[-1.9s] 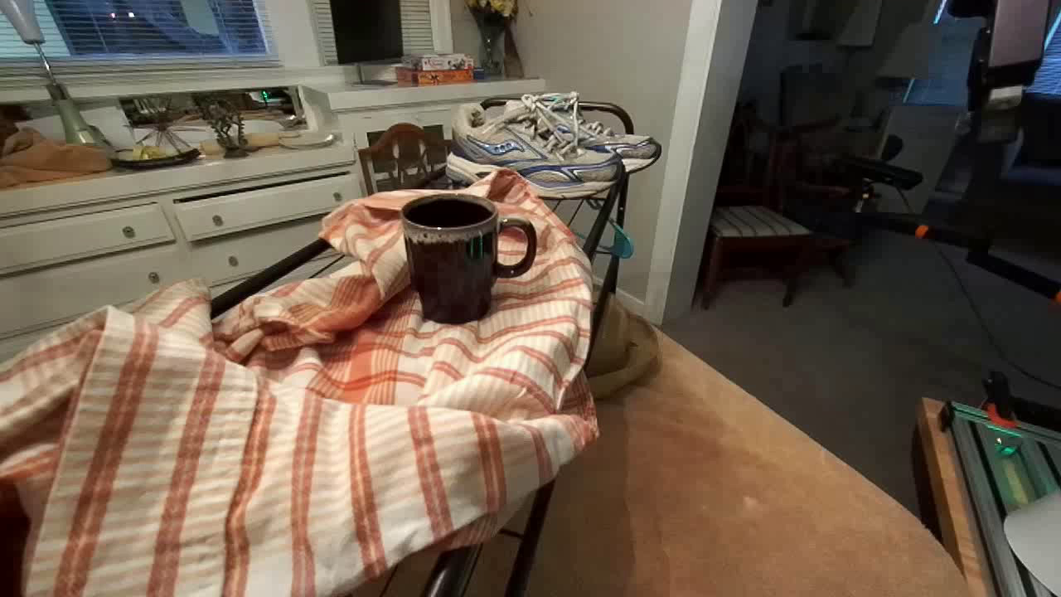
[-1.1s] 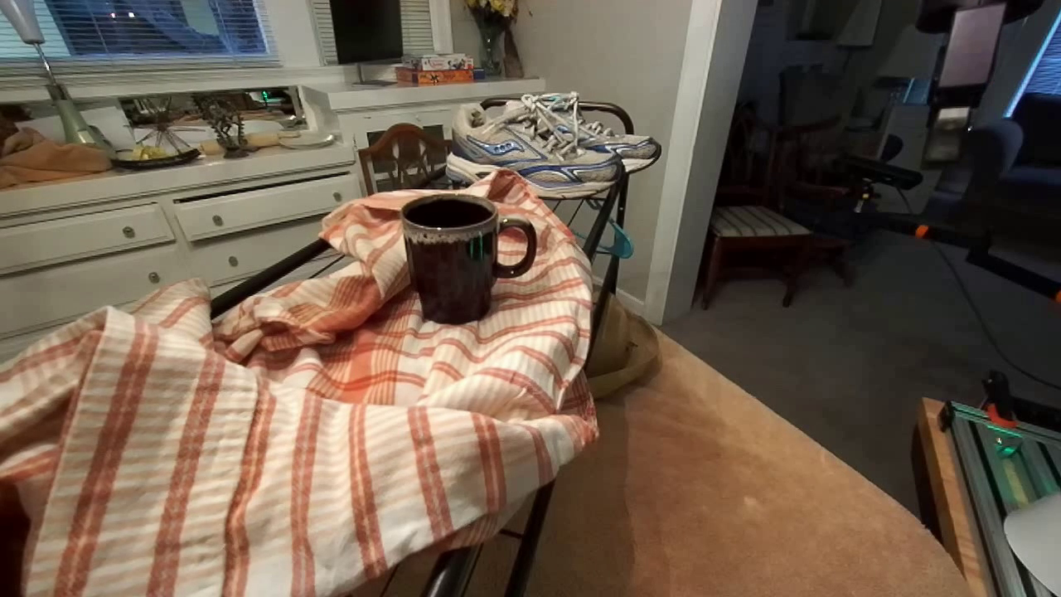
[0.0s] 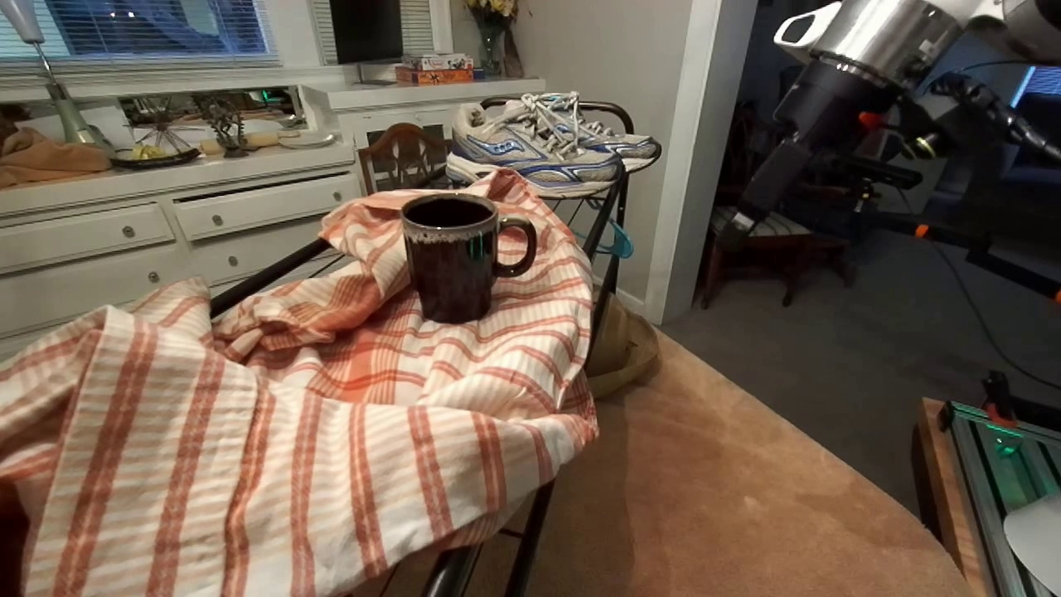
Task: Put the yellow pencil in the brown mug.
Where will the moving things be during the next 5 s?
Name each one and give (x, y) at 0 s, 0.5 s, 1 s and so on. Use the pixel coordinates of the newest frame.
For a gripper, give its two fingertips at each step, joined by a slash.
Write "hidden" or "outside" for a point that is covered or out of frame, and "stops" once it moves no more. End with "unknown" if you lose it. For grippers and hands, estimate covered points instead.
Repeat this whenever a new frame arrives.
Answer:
gripper: (733, 237)/(722, 252) (699, 250)/(688, 271) (697, 251)/(687, 272) (658, 275)/(641, 302) (628, 315)/(609, 347) (607, 315)/(588, 349) (594, 315)/(576, 353) (582, 315)/(564, 353) (576, 316)/(557, 353) (572, 323)/(556, 353) (569, 333)/(557, 356)

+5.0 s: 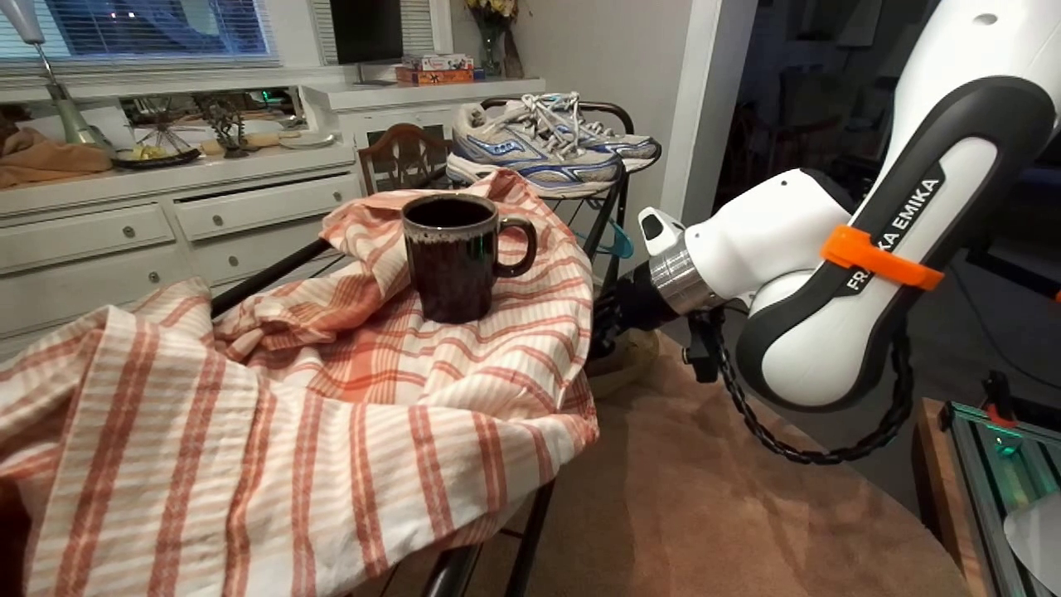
yellow pencil: hidden hidden hidden hidden hidden hidden (635, 323) (705, 297) (792, 217) (792, 124) (671, 112)
gripper: (569, 333)/(557, 356) (566, 338)/(557, 356) (559, 349)/(557, 353) (558, 343)/(556, 347) (558, 309)/(555, 312) (583, 328)/(581, 332) (659, 331)/(659, 334) (760, 282)/(762, 283) (895, 192)/(902, 188) (919, 58)/(927, 42) (740, 41)/(741, 23)

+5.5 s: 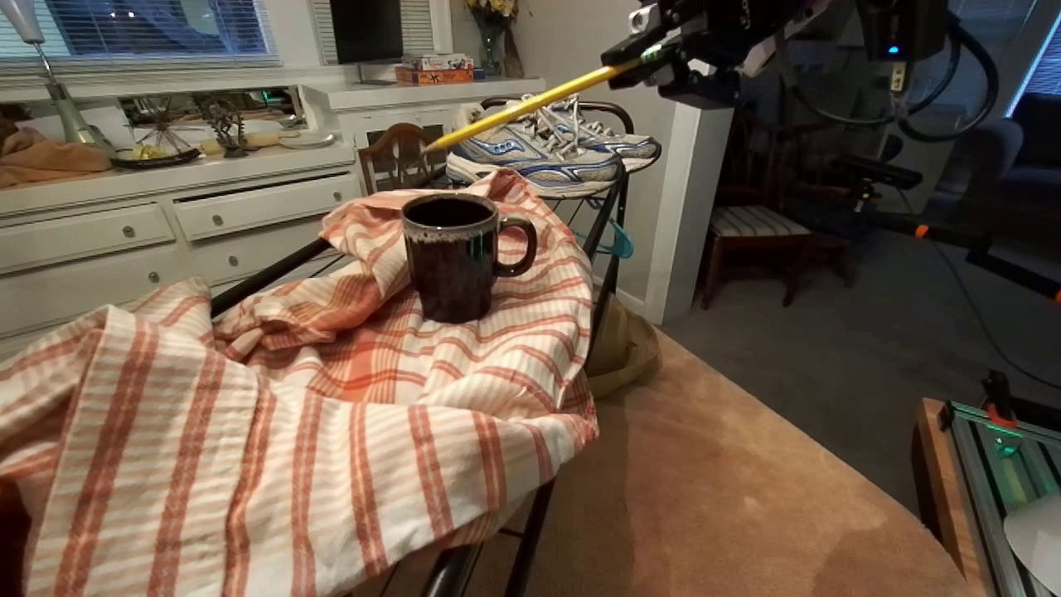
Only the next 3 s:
yellow pencil: (542, 100) (517, 133) (510, 155) (512, 172) (507, 184) (500, 194) (493, 205)
gripper: (619, 89)/(614, 75) (585, 109)/(579, 97) (576, 121)/(569, 109) (575, 142)/(567, 131) (563, 166)/(555, 155) (572, 179)/(526, 119) (643, 165)/(573, 57)

